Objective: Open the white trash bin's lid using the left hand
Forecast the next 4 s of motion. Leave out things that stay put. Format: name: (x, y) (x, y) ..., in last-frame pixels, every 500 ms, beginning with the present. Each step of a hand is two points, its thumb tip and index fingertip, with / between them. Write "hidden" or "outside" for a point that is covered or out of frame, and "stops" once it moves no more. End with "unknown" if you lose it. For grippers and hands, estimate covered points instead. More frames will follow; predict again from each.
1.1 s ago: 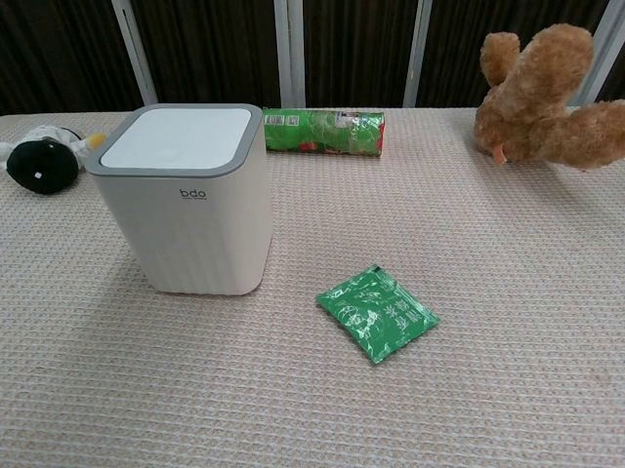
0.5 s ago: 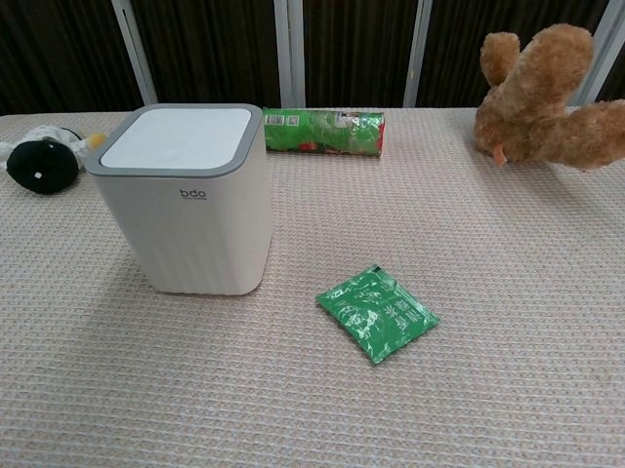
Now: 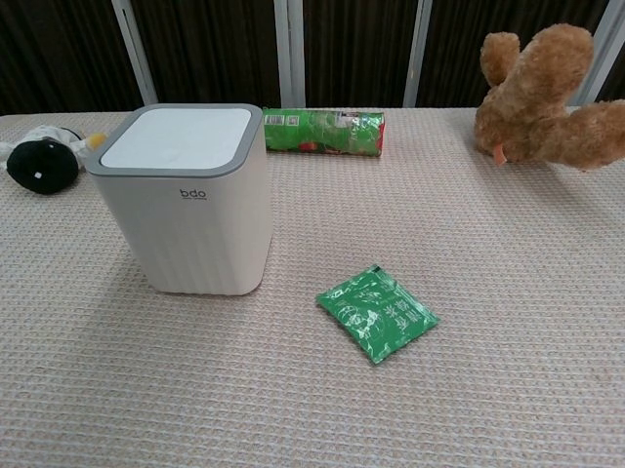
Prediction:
white trash bin with hinged lid: (187, 195) (187, 195) (187, 195) (187, 195) (186, 195) (186, 193) (187, 186) (188, 161) (188, 160)
left robot hand: outside outside (0, 161)/(84, 87) (61, 193)/(151, 131) (75, 212)/(161, 165) (73, 205)/(154, 159) (75, 202)/(155, 156) outside outside

